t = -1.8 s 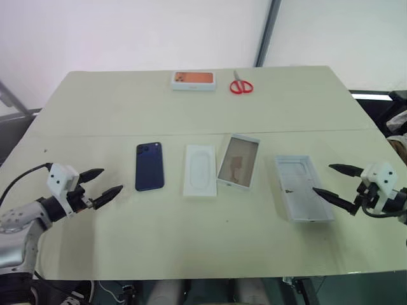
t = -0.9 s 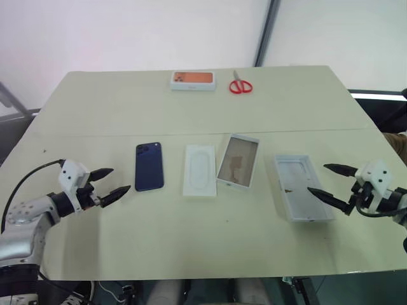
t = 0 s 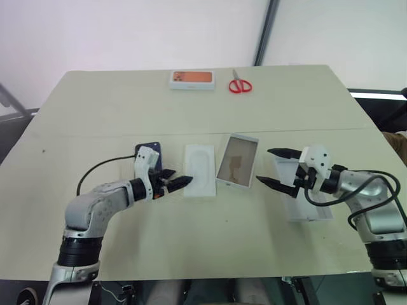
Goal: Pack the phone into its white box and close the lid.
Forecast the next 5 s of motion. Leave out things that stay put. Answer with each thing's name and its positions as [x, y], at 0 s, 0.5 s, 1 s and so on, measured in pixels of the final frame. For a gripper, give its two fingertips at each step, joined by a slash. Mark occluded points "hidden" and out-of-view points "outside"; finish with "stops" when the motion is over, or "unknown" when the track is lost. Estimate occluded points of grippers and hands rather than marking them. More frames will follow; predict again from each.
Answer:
white insert tray: [200, 170] [202, 170] [203, 168] [200, 161] [197, 148] [202, 135] [207, 152] [216, 165] [220, 174] stops
white box base with brown interior: [238, 162] [241, 162] [243, 163] [246, 164] [244, 165] [227, 176] [226, 178] stops
left gripper: [193, 178]/[176, 172] [203, 166]/[193, 167] [199, 163]/[195, 166] [190, 160]/[188, 162] [186, 148]/[185, 150] [189, 135]/[188, 137] [195, 152]/[194, 153] [204, 164]/[202, 166] [213, 167]/[208, 171] [206, 167]/[196, 167] [189, 168]/[175, 161]
right gripper: [256, 177]/[267, 150] [254, 178]/[265, 151] [253, 178]/[265, 153] [244, 184]/[254, 161] [230, 193]/[235, 179] [218, 203]/[220, 200] [239, 201]/[244, 179] [249, 195]/[257, 167] [247, 189]/[256, 162] [239, 186]/[245, 166] [227, 183]/[230, 175]

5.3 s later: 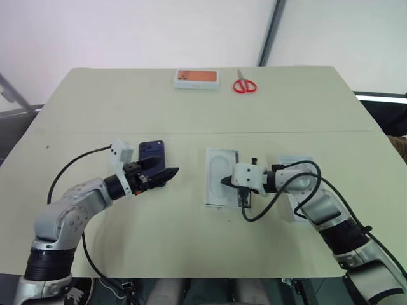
white box lid with blue phone picture: [305, 189] [305, 189] [305, 189] [304, 189] [302, 188] [300, 187] [302, 188] [303, 188] [300, 187] [298, 186] [297, 186]
left gripper: [179, 168]/[162, 158] [182, 165]/[163, 154] [184, 165]/[167, 154] [170, 162]/[156, 159] [152, 159]/[142, 164] [138, 157]/[131, 168] [145, 157]/[138, 169] [151, 157]/[144, 169] [155, 161]/[147, 171] [159, 166]/[151, 172] [163, 174]/[158, 178]
right gripper: [221, 182]/[221, 180] [224, 180]/[225, 179] [219, 179]/[220, 178] [201, 174]/[201, 173] [181, 171]/[181, 169] [165, 169]/[165, 167] [168, 169]/[168, 167] [170, 168]/[170, 166] [168, 169]/[168, 167] stops

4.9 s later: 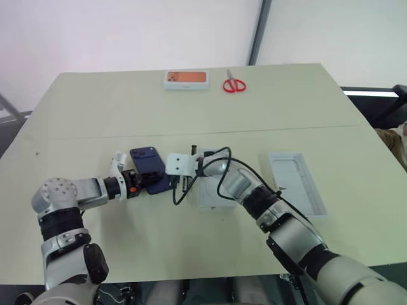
dark blue phone: [152, 170] [151, 166] [146, 166] [154, 159] [159, 159] [160, 160] [162, 162] [163, 163] stops
white insert tray: [216, 177] [216, 177] [218, 177] [220, 177] [222, 176] [222, 174] [223, 173] [223, 175] [226, 177] [223, 176] [207, 185]
white box base with brown interior: [216, 179] [216, 179] [218, 179] [220, 179] [222, 178] [222, 176] [223, 175] [223, 177] [226, 179] [223, 178] [207, 186]
left gripper: [163, 175]/[158, 178] [163, 172]/[158, 176] [156, 174]/[153, 177] [165, 168]/[162, 171] [170, 169]/[166, 172] [171, 169]/[168, 173] [172, 172]/[169, 175] [174, 172]/[171, 175] stops
right gripper: [167, 170]/[167, 168] [167, 171]/[167, 169] [162, 158]/[163, 156] [200, 203]/[200, 175] [210, 205]/[209, 193] [212, 203]/[212, 194] [218, 210]/[218, 186] [221, 215]/[220, 190] [220, 210]/[219, 194] [218, 206]/[219, 196] [201, 216]/[202, 207]

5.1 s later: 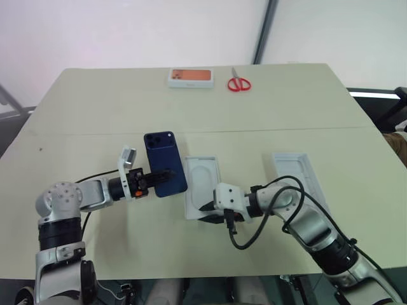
dark blue phone: [165, 164] [176, 172] [189, 180] [198, 185] [201, 185] [204, 184] [204, 185] [203, 187] [205, 187] [219, 186] [249, 185]
white insert tray: [203, 187] [203, 188] [204, 188] [205, 187] [205, 187] [205, 187] [205, 187] [205, 187] [206, 187] [220, 187] [250, 186]
white box base with brown interior: [203, 189] [203, 189] [204, 189] [205, 189] [205, 189] [205, 189] [205, 189] [205, 189] [206, 189] [220, 188] [250, 187]
white box lid with blue phone picture: [302, 187] [302, 187] [302, 187] [302, 187] [302, 187] [302, 187] [302, 187] [302, 187] [303, 187] [306, 189] [314, 193]
left gripper: [176, 173]/[172, 177] [185, 180]/[182, 183] [197, 188]/[194, 191] [207, 189]/[202, 191] [204, 185]/[199, 188] [202, 182]/[195, 185] [197, 175]/[189, 178] [185, 175]/[180, 178] [172, 182]/[169, 184] [201, 183]/[200, 185] [231, 183]/[229, 185]
right gripper: [197, 219]/[198, 210] [211, 215]/[212, 198] [227, 208]/[229, 186] [237, 203]/[239, 178] [233, 201]/[236, 177] [230, 199]/[233, 175] [228, 197]/[231, 173] [227, 193]/[229, 172] [227, 182]/[227, 180] [237, 182]/[238, 180] [266, 183]/[266, 181]

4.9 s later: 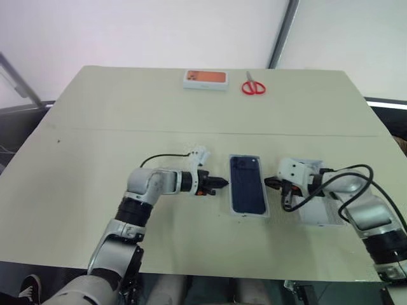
dark blue phone: [247, 185] [257, 188] [259, 189] [260, 189] [259, 190] [256, 188] [254, 188] [254, 188] [254, 188] [252, 188] [249, 187]
white insert tray: [248, 186] [258, 188] [260, 189] [260, 190] [259, 190] [256, 189] [254, 188] [254, 188] [254, 188] [252, 188] [249, 187]
white box base with brown interior: [249, 187] [258, 189] [260, 190] [261, 191] [259, 191] [256, 189] [254, 189] [254, 189] [254, 189] [252, 189] [249, 189]
white box lid with blue phone picture: [314, 193] [314, 193] [317, 194] [322, 194] [325, 193] [322, 192] [320, 191] [319, 190] [301, 172] [261, 133] [225, 151]
left gripper: [229, 182]/[227, 184] [237, 185]/[236, 186] [235, 184]/[234, 185] [229, 181]/[227, 183] [217, 177]/[214, 175] [200, 185]/[190, 168] [195, 192]/[189, 170] [195, 199]/[190, 173] [195, 195]/[190, 169] [194, 183]/[187, 161] [193, 172]/[185, 153]
right gripper: [264, 182]/[265, 180] [272, 183]/[273, 182] [277, 187]/[277, 185] [280, 191]/[281, 190] [282, 192]/[286, 187] [276, 186]/[293, 168] [286, 196]/[308, 187] [293, 199]/[310, 192] [284, 186]/[286, 181] [250, 139]/[252, 140] [220, 154]/[222, 156]

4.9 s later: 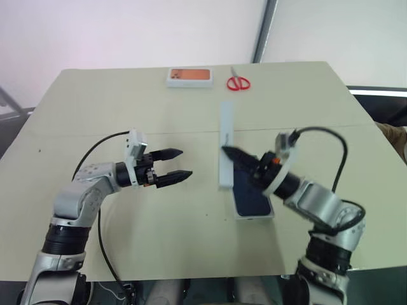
dark blue phone: [249, 187] [245, 187] [249, 187] [251, 187] [250, 187] [253, 187] [255, 187] [255, 187] [256, 188] [257, 188] [259, 187]
white box base with brown interior: [249, 189] [245, 188] [249, 188] [252, 189] [251, 188] [253, 189] [255, 189] [255, 189] [256, 189] [257, 189] [259, 188]
white box lid with blue phone picture: [226, 145] [219, 177] [214, 183] [227, 184] [245, 192] [246, 192] [247, 192] [248, 191] [249, 191] [255, 188] [260, 185]
left gripper: [193, 172]/[184, 152] [193, 171]/[188, 159] [205, 178]/[204, 177] [223, 182]/[221, 181] [245, 182]/[243, 180] [231, 187]/[229, 186] [226, 190]/[225, 188] [224, 189]/[222, 188] [225, 194]/[224, 193] [232, 190]/[231, 189] [237, 183]/[236, 182]
right gripper: [222, 147]/[224, 149] [213, 180]/[215, 182] [211, 181]/[212, 183] [241, 161]/[244, 165] [272, 156]/[273, 158] [266, 166]/[267, 168] [262, 172]/[263, 173] [265, 171]/[266, 173] [268, 172]/[269, 174] [270, 172]/[272, 174] [275, 172]/[276, 174]

